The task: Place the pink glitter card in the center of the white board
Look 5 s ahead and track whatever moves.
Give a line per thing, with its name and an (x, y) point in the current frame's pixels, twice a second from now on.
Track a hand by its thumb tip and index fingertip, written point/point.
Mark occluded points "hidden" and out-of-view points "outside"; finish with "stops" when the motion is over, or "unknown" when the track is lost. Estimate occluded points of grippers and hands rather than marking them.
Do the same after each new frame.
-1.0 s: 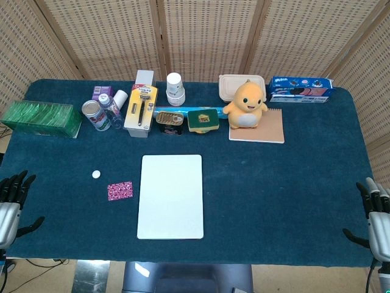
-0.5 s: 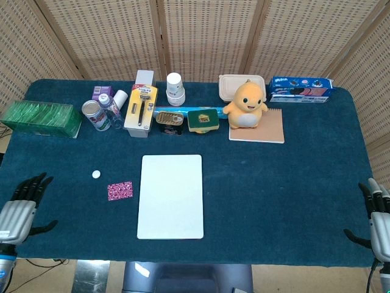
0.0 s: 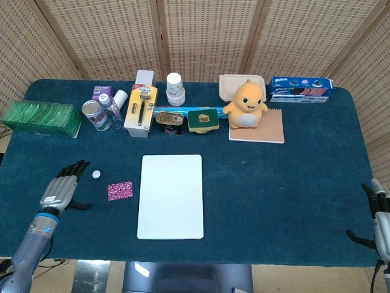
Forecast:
pink glitter card: (120, 191) (120, 191) (120, 191) (120, 191) (120, 191) (120, 191) (119, 192) (126, 187) (153, 185) (169, 186) (171, 187)
left robot hand: (92, 205)/(90, 163) (111, 202)/(113, 171) (114, 201)/(116, 173) (116, 203)/(118, 175) (117, 203)/(118, 178) (117, 202)/(118, 180) (116, 203)/(116, 181) (119, 200)/(121, 176) (147, 196)/(150, 175) (161, 197)/(166, 166) (136, 191)/(140, 150)

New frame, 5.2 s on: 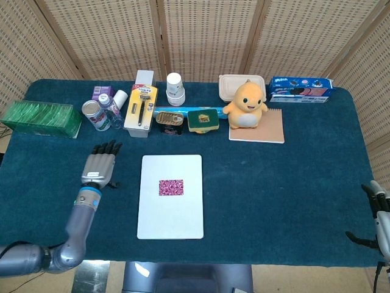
small white round magnet: hidden (96, 174) (96, 174) (96, 174) (96, 174) (101, 176) (127, 180) (159, 186) (166, 187) stops
left robot hand: (118, 186)/(121, 144) (92, 185)/(93, 151) (90, 182)/(91, 158) (95, 181)/(97, 165) (97, 181)/(98, 168) (102, 182)/(103, 170) (128, 187)/(130, 175) (160, 192)/(163, 182) (169, 194)/(173, 176) (170, 195)/(177, 160) (130, 188)/(138, 144)
right robot hand: (347, 233)/(362, 186) (344, 233)/(359, 187) (343, 234)/(357, 187) (342, 235)/(356, 187) (342, 235)/(355, 188) (341, 235)/(354, 188) (342, 235)/(356, 188) (344, 234)/(358, 187) stops

